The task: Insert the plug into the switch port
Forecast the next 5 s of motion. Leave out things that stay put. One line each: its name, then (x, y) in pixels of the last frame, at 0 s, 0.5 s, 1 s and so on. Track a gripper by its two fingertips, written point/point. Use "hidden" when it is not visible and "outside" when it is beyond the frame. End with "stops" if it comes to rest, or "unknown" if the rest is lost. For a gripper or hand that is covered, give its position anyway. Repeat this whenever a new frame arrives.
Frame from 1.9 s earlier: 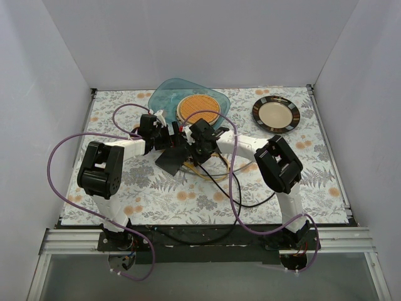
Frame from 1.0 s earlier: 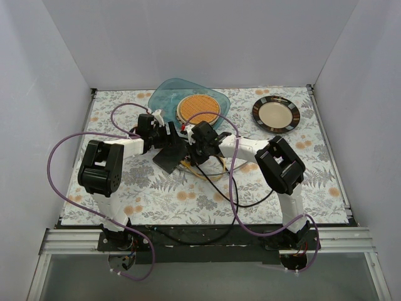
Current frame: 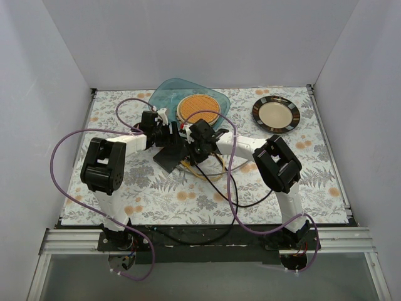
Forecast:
black network cable: (216, 198) (216, 199) (216, 200) (216, 200) (216, 200) (216, 200) (216, 200) (221, 196) (234, 173) (269, 153) (242, 143)
black network cable: (234, 170) (234, 172) (233, 174) (233, 174) (233, 174) (233, 174) (233, 174) (233, 172) (233, 164) (233, 164) (231, 157)
yellow network cable: (206, 167) (206, 168) (206, 170) (206, 170) (206, 170) (206, 170) (206, 170) (206, 166) (208, 155) (207, 164) (207, 164)
grey network cable: (227, 163) (227, 164) (227, 167) (227, 167) (227, 167) (227, 167) (227, 167) (225, 164) (218, 153) (221, 156) (221, 156)
robot's left gripper: (172, 144)/(184, 143) (170, 147)/(183, 145) (163, 154)/(180, 149) (153, 139)/(171, 134) (152, 140)/(171, 135) (153, 142)/(172, 136) (154, 142)/(173, 137) (154, 142)/(173, 137) (154, 142)/(173, 137) (154, 142)/(173, 136) (161, 134)/(178, 132)
robot's right gripper: (192, 163)/(192, 163) (189, 167)/(193, 164) (195, 171)/(206, 163) (198, 165)/(211, 156) (198, 164)/(210, 156) (219, 179)/(230, 172) (234, 190)/(237, 188) (238, 182)/(238, 182) (258, 145)/(258, 145) (289, 118)/(289, 118) (272, 124)/(272, 124)

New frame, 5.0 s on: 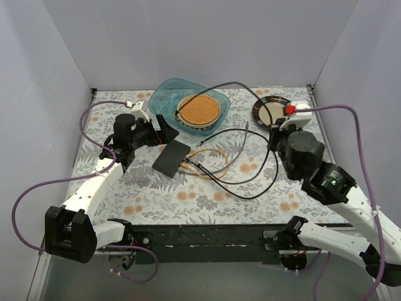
black network cable: (241, 143) (233, 170) (233, 171) (233, 171) (234, 168) (234, 166) stops
black network cable: (231, 157) (232, 168) stops
robot's left gripper: (161, 134)/(178, 131) (161, 135)/(178, 133) (161, 137)/(178, 134) (160, 141)/(178, 137) (159, 140)/(177, 137) (166, 139)/(182, 138) (180, 142)/(190, 145) (190, 149)/(193, 151) (193, 149)/(194, 149) (190, 144)/(191, 144) (189, 143)/(190, 142)
robot's right gripper: (271, 124)/(271, 124) (264, 155)/(284, 155) (226, 169)/(238, 164) (197, 177)/(206, 171) (200, 176)/(201, 176) (199, 166)/(199, 166) (203, 163)/(203, 163) (194, 165)/(194, 165) (194, 166)/(197, 163) (190, 154)/(200, 147) (189, 157)/(195, 151)

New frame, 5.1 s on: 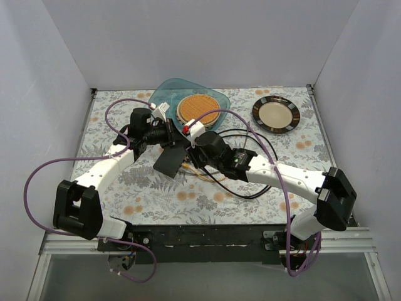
black network cable: (234, 163) (234, 163) (234, 163) (235, 163) (236, 163) (238, 161) (240, 156) (243, 159) (251, 169) (250, 169) (246, 170)
black network cable: (232, 166) (232, 166) (232, 166) (233, 166) (234, 165) (234, 164) (235, 164) (237, 167) (243, 173) stops
yellow network cable: (207, 165) (207, 165) (207, 165) (207, 165) (207, 165) (207, 165) (207, 165) (209, 169) (215, 180) stops
grey network cable: (221, 156) (221, 156) (221, 156) (221, 156) (221, 156) (221, 156) (221, 156) (223, 158) (230, 164) (230, 165) (227, 165)
robot's left gripper: (189, 143)/(190, 142) (189, 142)/(190, 142) (189, 142)/(190, 142) (182, 143)/(195, 139) (163, 142)/(180, 135) (159, 147)/(176, 140) (155, 147)/(172, 140) (154, 147)/(171, 140) (155, 147)/(172, 140) (159, 147)/(175, 140) (163, 149)/(178, 143)
robot's right gripper: (189, 156)/(195, 151) (191, 155)/(193, 153) (189, 153)/(191, 151) (191, 151)/(191, 151) (202, 154)/(202, 154) (206, 153)/(206, 153) (197, 145)/(197, 145) (203, 151)/(203, 151) (218, 164)/(218, 164) (209, 162)/(209, 162) (205, 165)/(205, 165)

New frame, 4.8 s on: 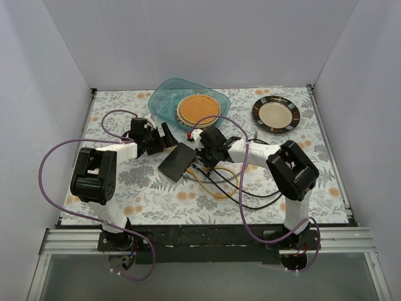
robot's left gripper: (162, 149)/(178, 143) (163, 150)/(179, 143) (164, 150)/(179, 144) (165, 150)/(179, 144) (168, 147)/(181, 142) (170, 148)/(183, 144) (172, 148)/(185, 144) stops

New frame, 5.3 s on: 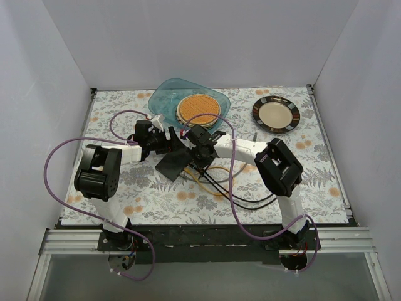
robot's left gripper: (173, 149)/(185, 146) (174, 148)/(185, 147) (176, 148)/(186, 147) (177, 147)/(185, 147) (178, 145)/(186, 146) (180, 146)/(189, 147) (181, 147)/(188, 148) (179, 146)/(187, 148) (182, 146)/(189, 149) (182, 146)/(189, 148) (177, 146)/(190, 147)

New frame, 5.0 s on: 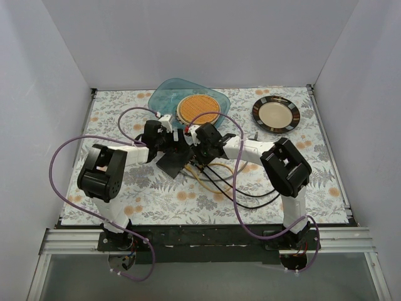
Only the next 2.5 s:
robot's left gripper: (174, 146)/(189, 147) (163, 146)/(181, 143) (155, 129)/(174, 126) (153, 132)/(172, 129) stops
robot's right gripper: (199, 162)/(201, 161) (196, 160)/(208, 151) (208, 152)/(225, 141) (214, 154)/(233, 144) (224, 154)/(244, 147) (227, 156)/(248, 148)

